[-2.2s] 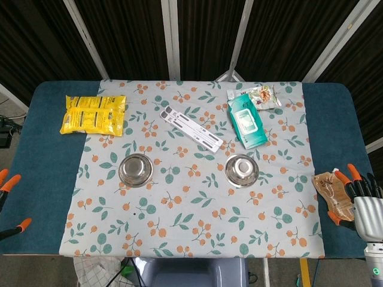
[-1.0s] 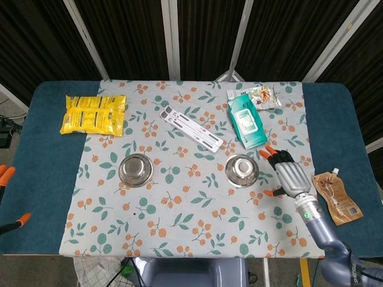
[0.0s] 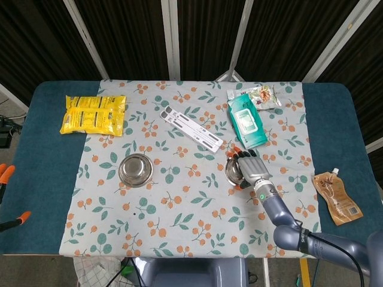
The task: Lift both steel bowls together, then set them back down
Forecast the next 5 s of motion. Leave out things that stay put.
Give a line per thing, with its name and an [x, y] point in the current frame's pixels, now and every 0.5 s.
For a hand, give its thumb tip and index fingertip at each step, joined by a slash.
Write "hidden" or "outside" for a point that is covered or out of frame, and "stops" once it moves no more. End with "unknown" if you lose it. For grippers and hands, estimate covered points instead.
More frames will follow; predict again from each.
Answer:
steel bowl: [136, 170] [136, 170] [136, 170] [136, 170] [136, 170] [136, 170] [136, 170] [136, 170] [136, 170] [140, 160] [135, 142]
steel bowl: [241, 171] [242, 173] [241, 173] [240, 172] [261, 161] [275, 159] [287, 156] [292, 155] [298, 153] [294, 144] [271, 135]
left robot hand: [30, 212]/[14, 167] [32, 212]/[16, 167] [32, 212]/[17, 167] [45, 206]/[36, 162] [83, 182]/[85, 141] [108, 182]/[113, 143] [128, 186]/[136, 148] [136, 188]/[147, 154] [139, 186]/[148, 157] [144, 175]/[148, 145] [140, 159]/[138, 123]
right robot hand: [235, 187]/[227, 154] [239, 187]/[235, 156] [238, 187]/[232, 157] [240, 185]/[233, 155] [259, 176]/[256, 142] [273, 173]/[272, 140] [284, 172]/[284, 138] [288, 170]/[289, 136] [293, 168]/[295, 134] [288, 159]/[292, 124] [265, 151]/[268, 115]

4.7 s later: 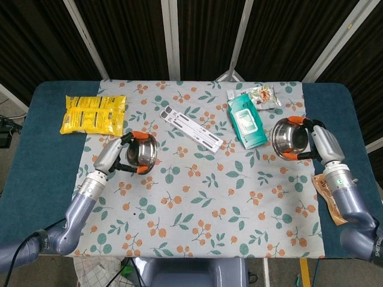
steel bowl: [142, 154] [130, 135] [153, 145] [166, 151] [173, 155] [176, 157] [172, 157] [173, 157] [173, 156] [153, 146] [128, 154]
steel bowl: [290, 139] [258, 132] [223, 142] [208, 149] [197, 152] [191, 154] [193, 153] [192, 155] [198, 152] [221, 148] [243, 154]
left robot hand: [147, 168]/[148, 136] [136, 152]/[132, 115] [159, 163]/[155, 127] [172, 171]/[168, 134] [179, 176]/[175, 139] [182, 178]/[178, 142] [179, 177]/[175, 141] [180, 176]/[176, 141] [179, 176]/[175, 140] [160, 164]/[155, 130] [136, 167]/[132, 138]
right robot hand: [283, 154]/[288, 119] [254, 148]/[255, 112] [221, 157]/[218, 121] [206, 163]/[202, 127] [194, 168]/[191, 131] [189, 170]/[185, 134] [191, 169]/[187, 134] [191, 170]/[186, 136] [196, 167]/[192, 133] [220, 164]/[214, 128] [243, 170]/[235, 136]

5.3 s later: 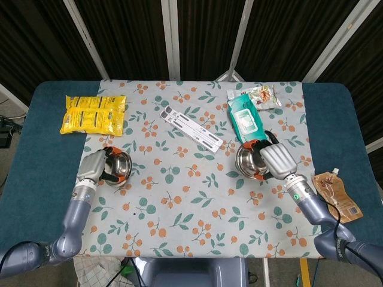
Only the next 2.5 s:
steel bowl: [116, 169] [132, 170] [138, 170] stops
steel bowl: [253, 160] [254, 167] [253, 170] stops
left robot hand: [124, 178]/[121, 152] [140, 179]/[137, 149] [145, 180]/[143, 142] [132, 172]/[130, 132] [82, 179]/[75, 137] [50, 211]/[37, 169]
right robot hand: [254, 176]/[244, 145] [255, 181]/[242, 153] [254, 183]/[242, 152] [264, 171]/[258, 132] [305, 174]/[310, 130] [321, 208]/[325, 162]

